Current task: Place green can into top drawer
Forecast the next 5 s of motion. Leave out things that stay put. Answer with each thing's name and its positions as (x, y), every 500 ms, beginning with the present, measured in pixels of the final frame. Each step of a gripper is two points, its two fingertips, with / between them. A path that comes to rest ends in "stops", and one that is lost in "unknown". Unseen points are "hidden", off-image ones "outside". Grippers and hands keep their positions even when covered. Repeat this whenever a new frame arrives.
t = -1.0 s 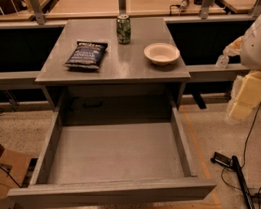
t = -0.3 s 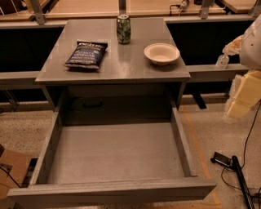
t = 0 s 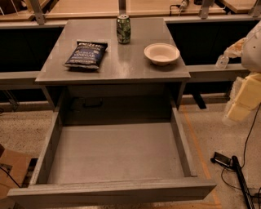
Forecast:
robot gripper with yellow fingers: (228, 122)/(225, 53) (197, 96)/(203, 35) (150, 55)/(168, 2) (149, 58)/(169, 7) (141, 58)/(165, 15) (128, 50)/(155, 16) (120, 44)/(148, 15) (115, 42)/(145, 16) (112, 44)/(143, 19) (111, 38)/(143, 16) (109, 34)/(138, 16)

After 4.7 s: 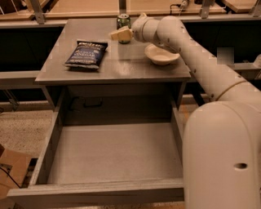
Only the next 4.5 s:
green can: (124, 29) (122, 29) (120, 28) (119, 27) (123, 22) (131, 16) (149, 7) hidden hidden hidden
robot gripper with yellow fingers: (110, 36)/(142, 15) (108, 33)/(135, 16) (107, 30)/(129, 18) (107, 26)/(125, 17) (112, 21)/(128, 11) (119, 15)/(135, 4) outside outside outside outside

